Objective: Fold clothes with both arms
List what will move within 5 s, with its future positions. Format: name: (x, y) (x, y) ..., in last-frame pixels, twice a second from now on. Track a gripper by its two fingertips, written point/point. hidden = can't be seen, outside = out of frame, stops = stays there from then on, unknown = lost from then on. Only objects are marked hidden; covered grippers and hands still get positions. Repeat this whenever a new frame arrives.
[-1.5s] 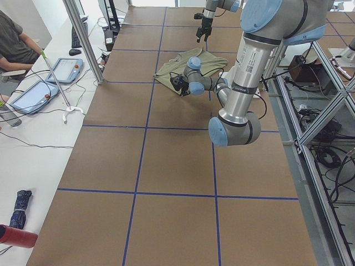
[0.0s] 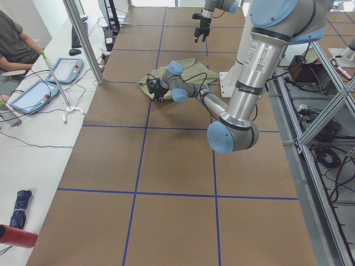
olive green shirt: (177, 78) (171, 81) (164, 84) (161, 85) stops
robot's left gripper: (154, 100)/(154, 100) (125, 98)/(125, 98) (122, 95)/(121, 93) (136, 97)/(135, 89) (139, 99)/(137, 90) stops
robot's right gripper: (196, 43)/(203, 42) (195, 42)/(202, 42) (192, 46)/(199, 45) (186, 61)/(193, 58) (192, 70)/(192, 63) (196, 74)/(193, 69) (197, 75)/(195, 72) (193, 72)/(193, 72) (194, 69)/(194, 69) (198, 68)/(198, 68) (198, 67)/(198, 66)

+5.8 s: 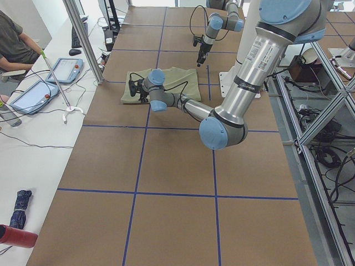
robot's left gripper: (140, 100)/(138, 91) (140, 100)/(138, 91) (140, 99)/(138, 90) (141, 98)/(139, 89) (146, 94)/(144, 85) (148, 94)/(146, 85) (150, 95)/(147, 86) (152, 98)/(150, 89) (173, 98)/(169, 90) (189, 100)/(184, 93) (197, 101)/(192, 94)
robot's right gripper: (198, 67)/(198, 63) (192, 68)/(196, 65) (188, 70)/(195, 67) (185, 72)/(193, 69) (185, 73)/(193, 71) (187, 74)/(193, 72) (190, 74)/(191, 74) (190, 73)/(191, 73) stops

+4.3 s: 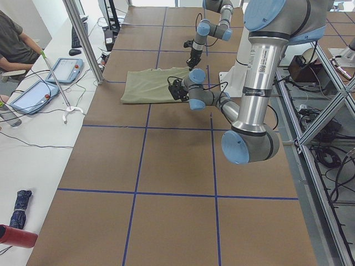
olive green shirt: (161, 85) (161, 85) (161, 85) (161, 85) (161, 85) (166, 84) (165, 82) (165, 81) stops
robot's left gripper: (182, 99)/(178, 92) (194, 100)/(190, 93) (197, 101)/(192, 95) (198, 101)/(195, 97) (197, 97)/(197, 97) (202, 88)/(202, 88) (206, 70)/(206, 70) (181, 68)/(181, 68) (162, 76)/(162, 76) (155, 83)/(155, 83) (151, 87)/(151, 87)
robot's right gripper: (191, 71)/(192, 71) (191, 71)/(192, 71) (191, 71)/(192, 71) (191, 71)/(192, 71) (191, 70)/(192, 70) (200, 65)/(201, 64) (198, 52)/(199, 52) (181, 50)/(182, 50) (168, 57)/(169, 57) (162, 63)/(163, 63) (159, 65)/(160, 65)

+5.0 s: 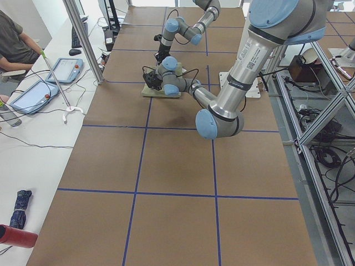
robot's left gripper: (151, 86)/(151, 86) (139, 93)/(138, 91) (134, 98)/(132, 86) (138, 99)/(138, 87) (138, 113)/(142, 100) (132, 139)/(140, 125) (134, 166)/(143, 149) (137, 167)/(147, 151) (138, 165)/(148, 148) (146, 171)/(154, 153) (147, 174)/(154, 156)
robot's right gripper: (160, 65)/(160, 65) (149, 66)/(151, 65) (138, 55)/(145, 51) (144, 49)/(150, 45) (151, 31)/(155, 27) (157, 11)/(157, 6) (165, 4)/outside (171, 5)/(171, 0) (172, 6)/(173, 1) stops

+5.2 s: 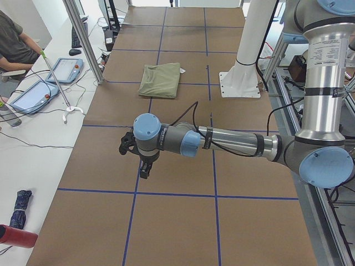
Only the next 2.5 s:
robot's left gripper: (147, 174)/(154, 156) (152, 181)/(158, 163) (159, 190)/(164, 171) (156, 186)/(161, 167) (153, 183)/(159, 164) (153, 183)/(159, 164)

